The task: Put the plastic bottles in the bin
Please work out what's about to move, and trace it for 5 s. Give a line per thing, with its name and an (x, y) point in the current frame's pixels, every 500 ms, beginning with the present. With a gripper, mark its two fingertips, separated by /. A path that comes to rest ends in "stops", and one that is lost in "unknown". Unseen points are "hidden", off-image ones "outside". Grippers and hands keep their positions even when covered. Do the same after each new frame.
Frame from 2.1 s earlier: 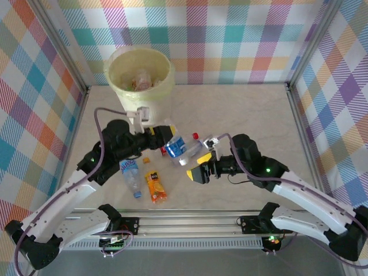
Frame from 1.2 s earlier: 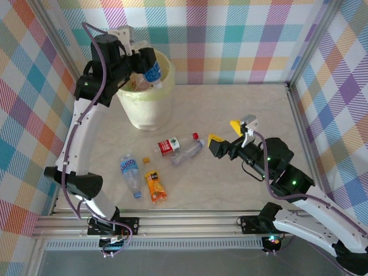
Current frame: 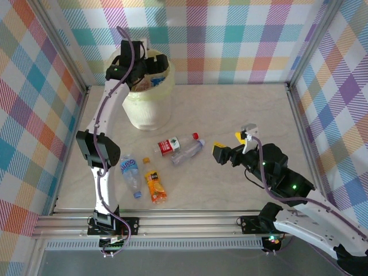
clear unlabelled bottle: (187, 152) (187, 152) (187, 152) (187, 152) (187, 152) (187, 152) (187, 151) (191, 149) (197, 147) (201, 149) (203, 152)
robot's left gripper: (147, 64)/(164, 61) (142, 58)/(162, 56) (151, 112)/(167, 114) (157, 152)/(168, 156) (156, 157)/(167, 160) (156, 156)/(167, 159) (156, 157)/(168, 160) (158, 160)/(170, 162) (174, 166)/(186, 168) (194, 162)/(204, 161) (202, 163)/(208, 162)
robot's right gripper: (215, 142)/(235, 134) (205, 151)/(224, 143) (206, 149)/(225, 151) (204, 148)/(217, 155) (193, 144)/(203, 152) (189, 144)/(198, 152) (187, 142)/(197, 150) (194, 143)/(201, 148) (193, 140)/(201, 143) (195, 142)/(203, 144) (198, 144)/(206, 146)

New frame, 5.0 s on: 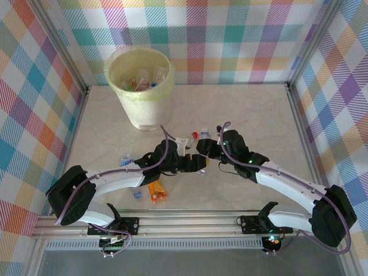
clear unlabelled bottle: (203, 152) (190, 133) (177, 115) (162, 99) (145, 83) (129, 68) (132, 78) stops
robot's left gripper: (202, 163)/(208, 162) (201, 161)/(207, 161) (184, 141)/(191, 142) (152, 93)/(163, 93) (131, 68)/(142, 65) (124, 79)/(135, 76) (119, 75)/(135, 68) (126, 105)/(141, 100) (128, 146)/(142, 146) (129, 150)/(143, 150) (127, 148)/(141, 149)
robot's right gripper: (198, 144)/(206, 146) (196, 144)/(210, 148) (199, 146)/(212, 145) (199, 151)/(211, 146) (204, 155)/(215, 150) (204, 156)/(217, 151) (202, 156)/(215, 152) (192, 164)/(207, 160) (171, 186)/(188, 179) (151, 190)/(168, 183) (150, 195)/(166, 190)

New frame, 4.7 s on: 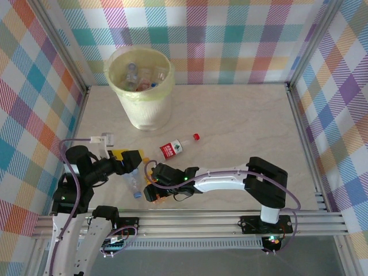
bottle with orange label: (154, 181) (153, 182) (157, 181) (171, 166) (173, 162) (171, 160) (168, 151) (155, 115) (137, 69) (131, 65) (124, 61)
bottle with red label and red cap: (175, 147) (175, 147) (175, 147) (183, 143) stops
robot's left gripper: (129, 150)/(142, 150) (127, 147)/(141, 148) (128, 147)/(141, 147) (140, 154)/(150, 150) (164, 161)/(173, 157) (168, 158)/(175, 155) (165, 151)/(171, 149) (148, 109)/(159, 108) (124, 60)/(139, 59) (109, 48)/(124, 49) (107, 51)/(122, 53)
robot's right gripper: (148, 194)/(164, 187) (152, 195)/(166, 190) (160, 193)/(170, 190) (172, 182)/(182, 179) (173, 178)/(182, 175) (172, 178)/(179, 175) (170, 180)/(181, 175) (184, 172)/(197, 163) (191, 171)/(206, 161) (193, 172)/(208, 163) (193, 173)/(209, 164)

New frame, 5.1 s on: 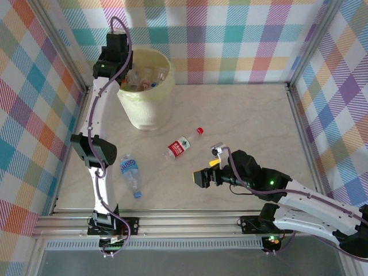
robot's left gripper: (108, 53)/(123, 55) (109, 55)/(124, 57) (112, 62)/(131, 63) (110, 58)/(134, 56) (130, 89)/(149, 87) (142, 136)/(156, 137) (141, 153)/(154, 154) (142, 156)/(155, 156) (153, 166)/(167, 166) (170, 162)/(183, 162) (179, 161)/(187, 161)
robot's right gripper: (193, 173)/(209, 164) (194, 173)/(210, 164) (194, 174)/(210, 165) (197, 170)/(215, 163) (201, 156)/(220, 159) (193, 137)/(209, 145) (184, 132)/(196, 141) (185, 133)/(195, 142) (186, 130)/(195, 135) (180, 131)/(189, 132) (178, 139)/(187, 139)

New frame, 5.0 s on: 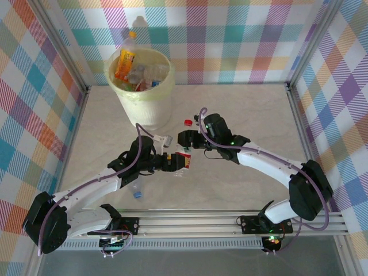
bottle with red label and red cap: (183, 149) (183, 146) (157, 107) (138, 83) (132, 72) (128, 71) (128, 73) (130, 74) stops
robot's left gripper: (179, 161)/(187, 161) (180, 161)/(186, 161) (163, 133)/(170, 132) (138, 92)/(145, 85) (136, 83)/(141, 74) (128, 81)/(133, 71) (127, 81)/(134, 66) (109, 83)/(122, 63) (108, 136)/(127, 122) (118, 172)/(137, 162) (122, 180)/(140, 170)
robot's right gripper: (178, 138)/(187, 138) (177, 139)/(190, 140) (190, 141)/(203, 138) (196, 148)/(210, 143) (199, 152)/(212, 147) (201, 154)/(215, 148) (201, 154)/(215, 148) (201, 155)/(215, 150) (200, 158)/(213, 153) (197, 161)/(210, 156) (196, 163)/(208, 157)

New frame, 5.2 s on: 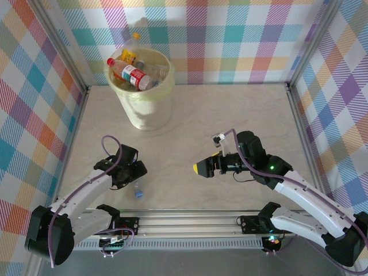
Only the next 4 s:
bottle with light blue label and blue cap: (133, 175) (134, 173) (131, 148) (133, 89) (138, 70) (144, 60) (149, 51) (150, 53) (148, 57)
robot's left gripper: (125, 180)/(141, 171) (128, 177)/(140, 171) (123, 149)/(137, 143) (122, 92)/(137, 87) (137, 50)/(151, 45) (143, 43)/(158, 41) (139, 48)/(155, 48) (138, 56)/(155, 56) (135, 57)/(156, 56)

